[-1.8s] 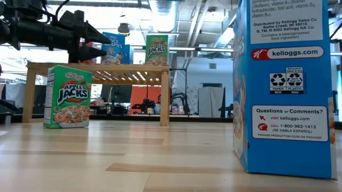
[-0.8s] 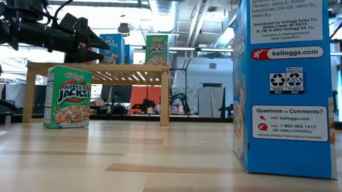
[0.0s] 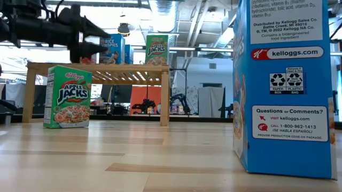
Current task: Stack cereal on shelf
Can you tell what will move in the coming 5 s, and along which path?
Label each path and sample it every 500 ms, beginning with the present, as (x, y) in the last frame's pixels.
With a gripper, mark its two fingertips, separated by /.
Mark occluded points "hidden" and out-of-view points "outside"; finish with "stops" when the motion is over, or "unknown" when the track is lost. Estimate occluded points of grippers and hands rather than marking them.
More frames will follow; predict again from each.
robot's left gripper: (107, 47)/(110, 36) (111, 15)/outside outside outside outside (109, 4)/outside (114, 9)/outside stops
robot's right gripper: outside outside outside (270, 16)/(281, 25) (289, 35)/(304, 40) (294, 54)/(314, 56) (295, 71)/(317, 72) (292, 76)/(314, 77) (293, 75)/(314, 75) (291, 73)/(312, 74) (293, 79)/(314, 80)

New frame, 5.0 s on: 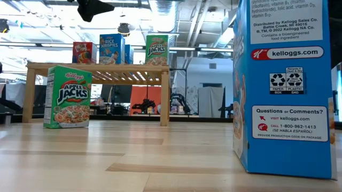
red Froot Loops box: hidden hidden hidden hidden (212, 34) (169, 2) (159, 2) (151, 3) (149, 5) (150, 5) (150, 10)
robot's left gripper: (114, 9)/outside (113, 11)/outside (113, 11)/outside (112, 9)/outside (115, 6)/outside (132, 2)/outside (148, 4)/outside (155, 13)/outside (155, 10)/outside (155, 7)/outside (154, 7)/outside
robot's right gripper: (292, 80)/(314, 80) (291, 86)/(311, 85) (294, 87)/(309, 85) (278, 64)/(290, 67) (225, 10)/(232, 25) outside outside outside outside stops

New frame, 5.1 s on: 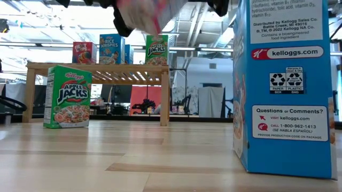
red Froot Loops box: (150, 10) (125, 108) (125, 110) stops
robot's left gripper: (154, 7)/outside (153, 4)/outside (147, 13)/outside (143, 29)/(143, 11) (143, 41)/(146, 16) (134, 54)/(144, 33) (137, 66)/(150, 46) (140, 77)/(156, 64) (132, 90)/(151, 81) (134, 94)/(153, 86) (131, 92)/(150, 85)
robot's right gripper: outside/(183, 1) outside/(183, 2) outside/(184, 3) outside/(187, 8) outside/(187, 8) outside/(190, 13) outside/(190, 13) outside/(192, 15) outside/(194, 12) stops

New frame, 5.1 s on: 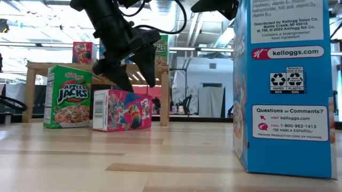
red Froot Loops box: (122, 110) (122, 110) (122, 110) (122, 110) (121, 110) (128, 94) (131, 42) (118, 14) (105, 1) (87, 12) (79, 15)
robot's left gripper: (134, 91)/(153, 84) (129, 93)/(148, 87) (130, 100)/(149, 94) (132, 99)/(146, 95) (134, 99)/(144, 96) (141, 84)/(149, 78) (142, 33)/(147, 21) outside outside outside outside

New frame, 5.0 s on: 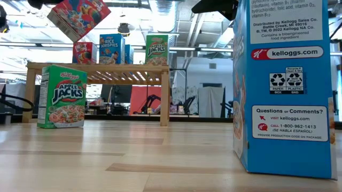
red Froot Loops box: (79, 15) (79, 17) (85, 17) (87, 8) (83, 4) (81, 16) (78, 28) (75, 41) stops
robot's left gripper: outside outside (87, 5)/outside outside outside outside (77, 13)/(82, 12) (77, 23)/(82, 22) stops
robot's right gripper: outside/(195, 12) outside/(195, 12) outside/(195, 12) outside/(195, 13) outside/(199, 6) outside/(200, 4) outside/(194, 13) outside/(206, 3) outside/(235, 12) (252, 38)/(250, 47) (262, 59)/(260, 66)

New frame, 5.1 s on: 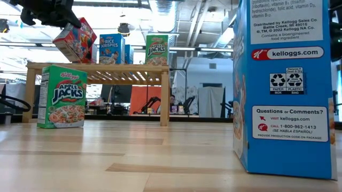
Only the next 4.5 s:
red Froot Loops box: (75, 41) (75, 41) (74, 41) (74, 41) (73, 43) (71, 46) (71, 47) (70, 47) (69, 45) (67, 43)
robot's left gripper: (77, 23)/(82, 22) (77, 23)/(82, 22) (77, 23)/(82, 22) (77, 23)/(82, 22) (75, 26)/(81, 25) (73, 30)/(79, 31) (74, 32)/(81, 34) (73, 33)/(83, 35) stops
robot's right gripper: (263, 59)/(261, 67) (265, 63)/(263, 71) (265, 67)/(263, 74) stops

